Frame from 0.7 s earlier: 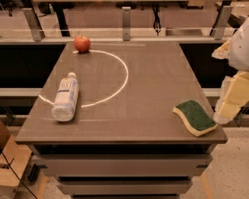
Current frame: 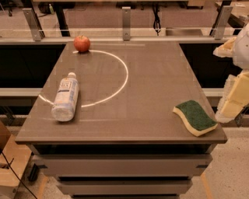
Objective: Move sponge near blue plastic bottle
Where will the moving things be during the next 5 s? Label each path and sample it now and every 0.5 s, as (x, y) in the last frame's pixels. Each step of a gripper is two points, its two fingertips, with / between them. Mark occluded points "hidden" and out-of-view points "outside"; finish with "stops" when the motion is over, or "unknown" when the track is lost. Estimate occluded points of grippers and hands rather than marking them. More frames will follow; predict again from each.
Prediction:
green and yellow sponge: (195, 118) (195, 118) (195, 118) (195, 118) (195, 118) (195, 118) (192, 115) (188, 111) (182, 93) (175, 76) (156, 78)
robot gripper: (220, 119)/(214, 53) (216, 120)/(213, 57) (212, 120)/(212, 61) (205, 123)/(208, 69) (196, 129)/(201, 85) (192, 135)/(199, 95) (190, 132)/(196, 100) (189, 125)/(192, 100) (185, 108)/(188, 83) (178, 93)/(181, 66) (159, 94)/(161, 68)

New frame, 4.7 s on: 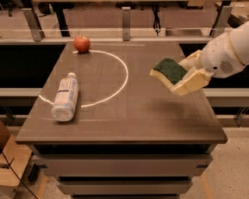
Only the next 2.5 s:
green and yellow sponge: (171, 75) (148, 79) (125, 83) (107, 87) (98, 91) (93, 94)
robot gripper: (174, 92)/(177, 65) (151, 96)/(154, 69) (128, 100)/(131, 73) (110, 103)/(113, 76) (102, 106)/(104, 80) (96, 108)/(98, 83)

